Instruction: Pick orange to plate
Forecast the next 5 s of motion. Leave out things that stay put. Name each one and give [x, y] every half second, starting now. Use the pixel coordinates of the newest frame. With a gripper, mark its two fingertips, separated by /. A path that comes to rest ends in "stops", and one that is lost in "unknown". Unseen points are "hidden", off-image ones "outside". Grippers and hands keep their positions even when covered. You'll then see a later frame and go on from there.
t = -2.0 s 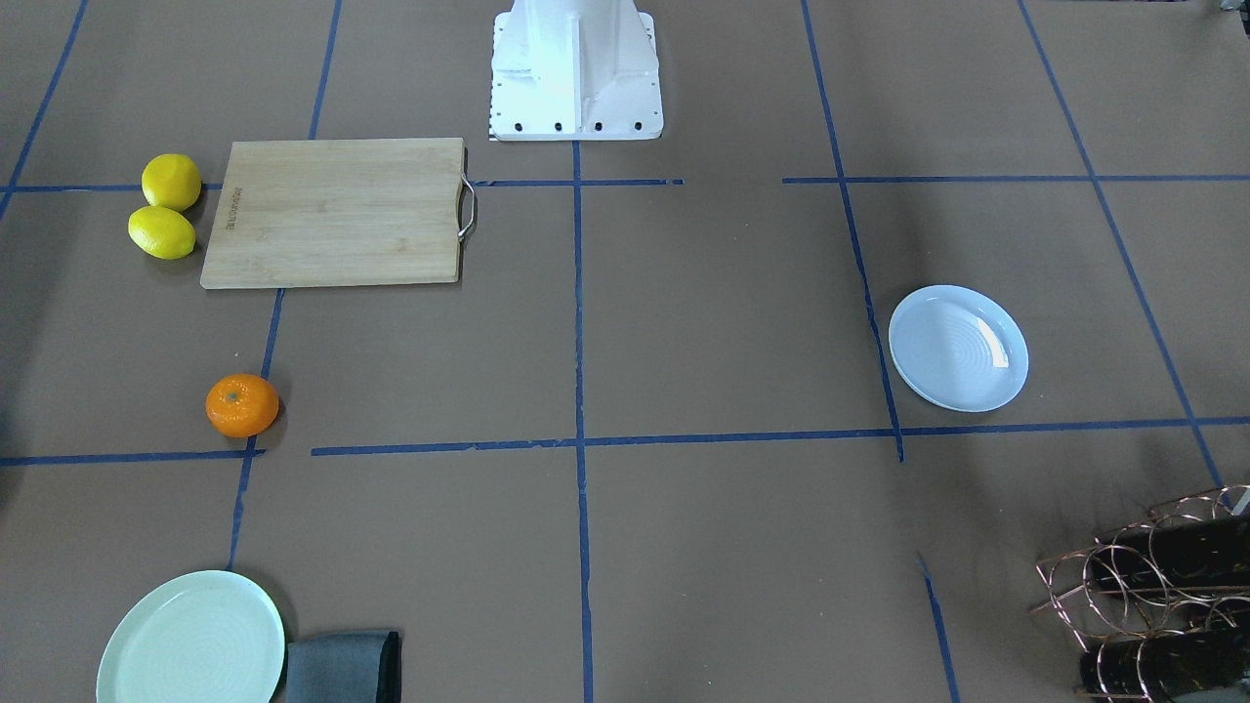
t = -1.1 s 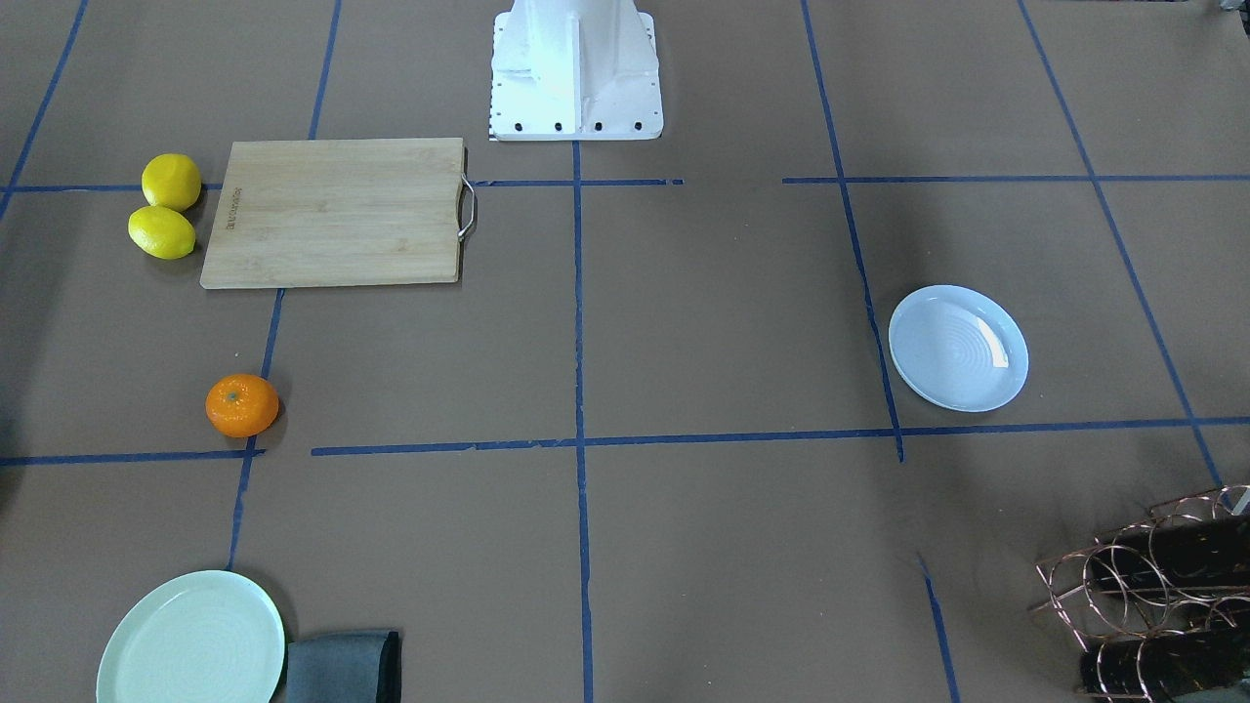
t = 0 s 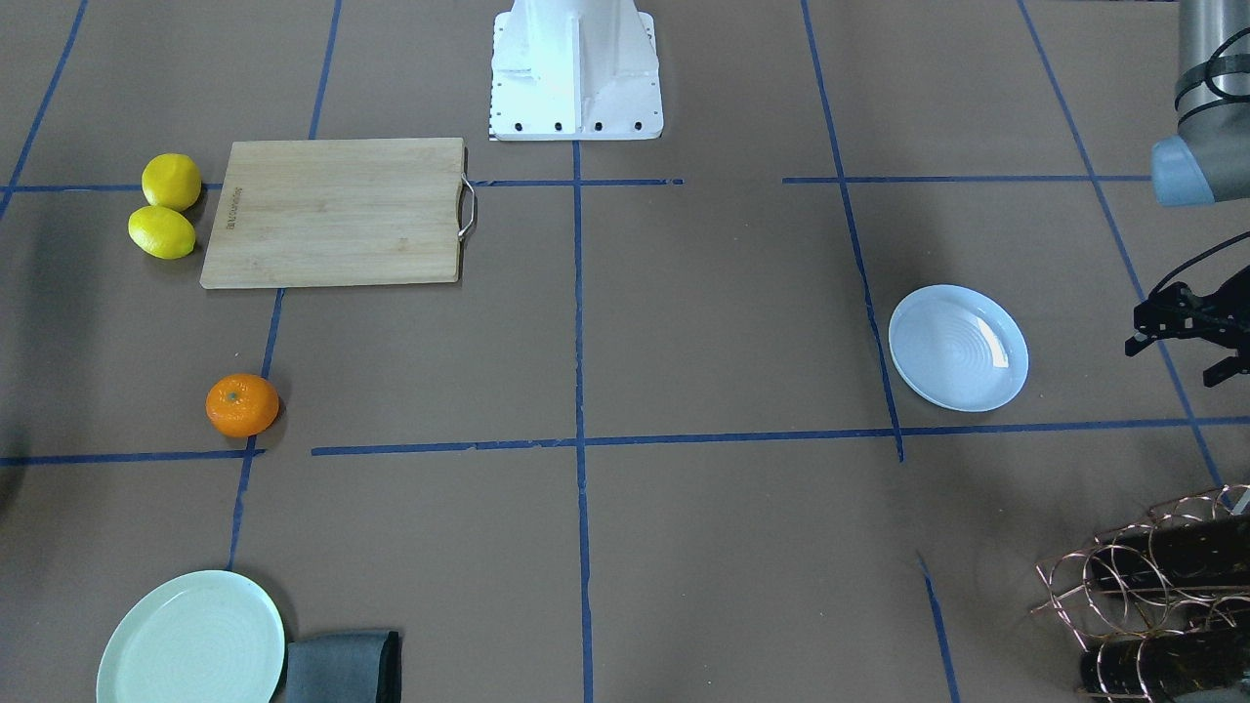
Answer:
pale blue plate: [957, 348] [957, 348] [957, 348] [957, 348] [956, 348] [956, 348] [952, 341] [943, 320] [924, 313] [856, 332] [678, 349]
robot's left gripper: [1201, 380]/[1128, 351] [1127, 379]/[1060, 364] [1082, 376]/[1021, 367] [1055, 375]/[996, 367] [1046, 378]/[996, 371] [1032, 378]/[995, 372] [1014, 376]/[1001, 373] [996, 357]/[994, 356] [1009, 318]/[1007, 317] [927, 337]/[925, 337] [712, 330]/[711, 330]
robot's right gripper: outside outside outside outside outside outside outside outside outside [23, 399]/outside [136, 377]/[55, 379]

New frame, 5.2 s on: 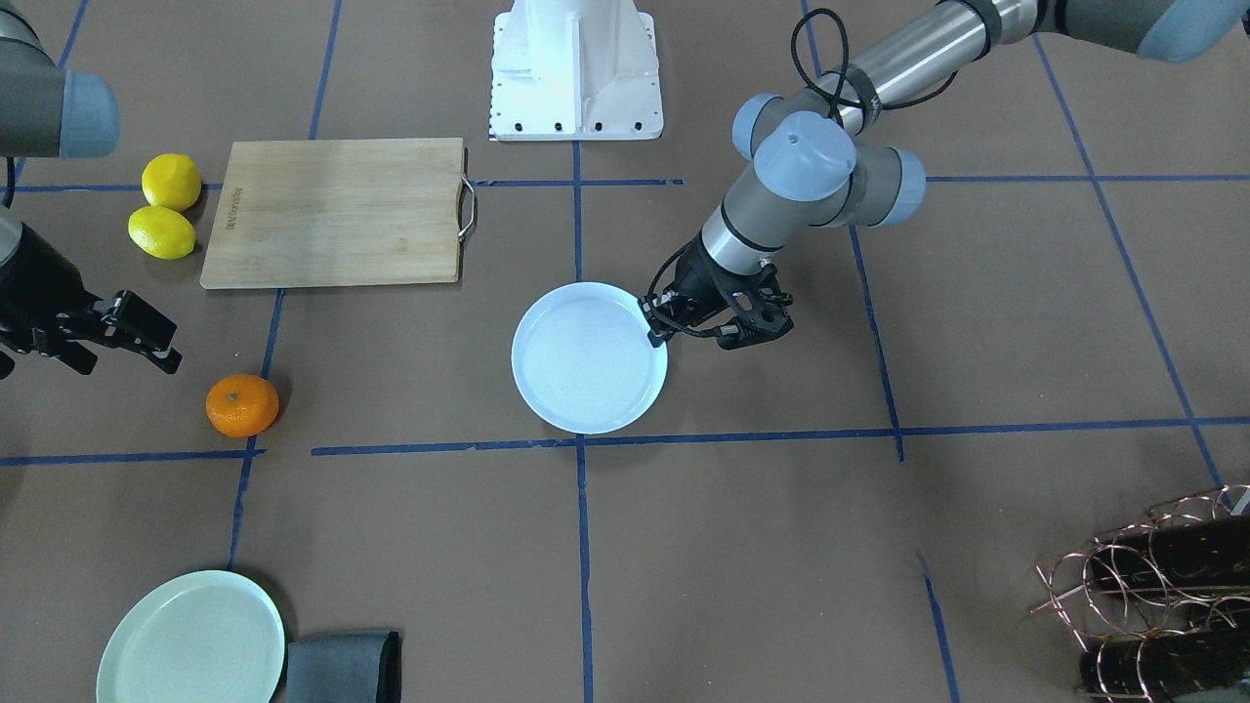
pale blue plate: [590, 357] [575, 371] stops
orange: [242, 406] [242, 406] [242, 406] [242, 406] [242, 406] [242, 406] [242, 406] [242, 406] [242, 406] [246, 402] [266, 380]
robot's left gripper: [656, 341]/[655, 342] [640, 354]/[638, 354] [681, 340]/[634, 348] [703, 337]/[648, 345] [706, 338]/[650, 346] [714, 329]/[659, 336] [716, 327]/[661, 334] [716, 327]/[661, 334] [735, 331]/[680, 338] [769, 338]/[713, 344] [850, 343]/[781, 339]
robot's right gripper: [174, 368]/[94, 369] [191, 365]/[111, 366] [214, 365]/[135, 365] [253, 370]/[175, 370] [267, 389]/[189, 389] [277, 400]/[199, 400] [279, 409]/[200, 408] [276, 411]/[198, 410] [273, 413]/[196, 412] [270, 413]/[209, 413] [287, 387]/[225, 391]

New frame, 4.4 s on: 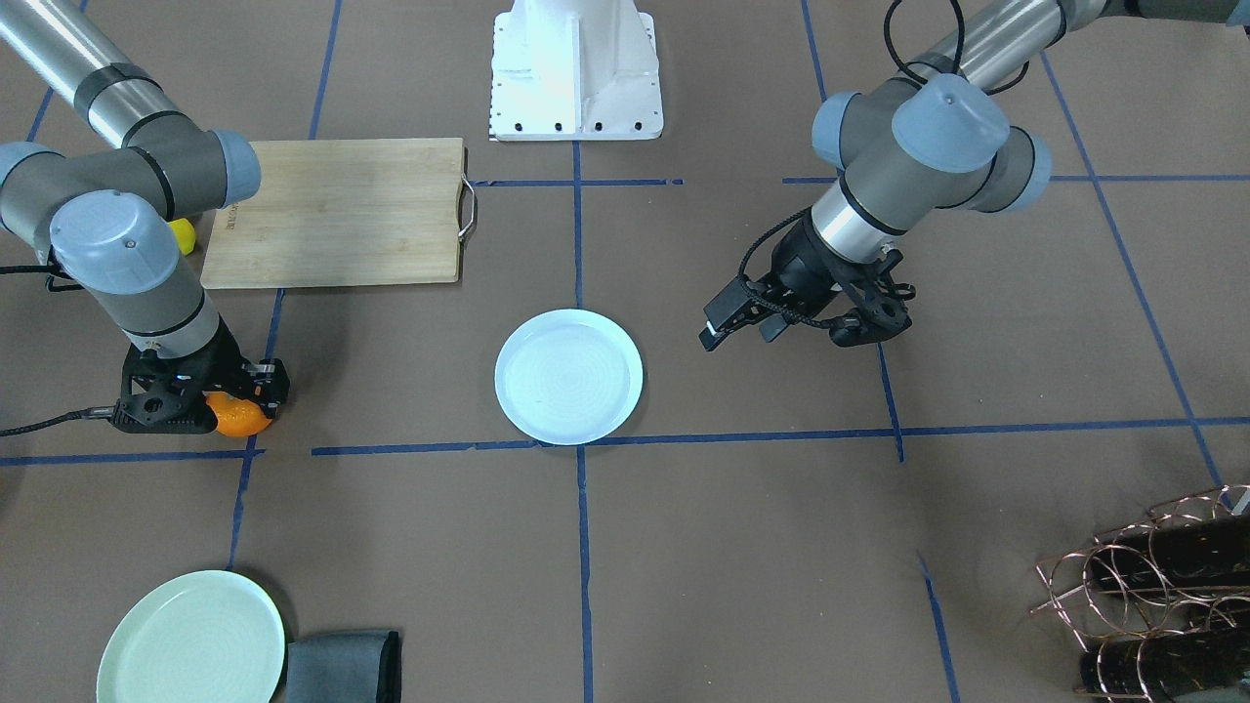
orange: [242, 406] [262, 384] [302, 369] [391, 371] [481, 372] [555, 373] [560, 375] stops
robot's left gripper: [761, 337]/[706, 344] [822, 342]/[757, 343] [973, 346]/[894, 331] [1077, 360]/[992, 346] [1123, 363]/[1038, 350] [1204, 366]/[1112, 352] [1234, 366]/[1141, 353] outside/[1162, 355] outside/[1237, 333] outside outside
robot's right gripper: [268, 414]/[208, 413] [282, 396]/[220, 398] [332, 365]/[269, 372] [457, 339]/[398, 347] [553, 360]/[496, 367] [589, 380]/[533, 385] [599, 377]/[533, 382] [570, 374]/[497, 375] [398, 365]/[306, 369] [153, 351]/[46, 368] outside

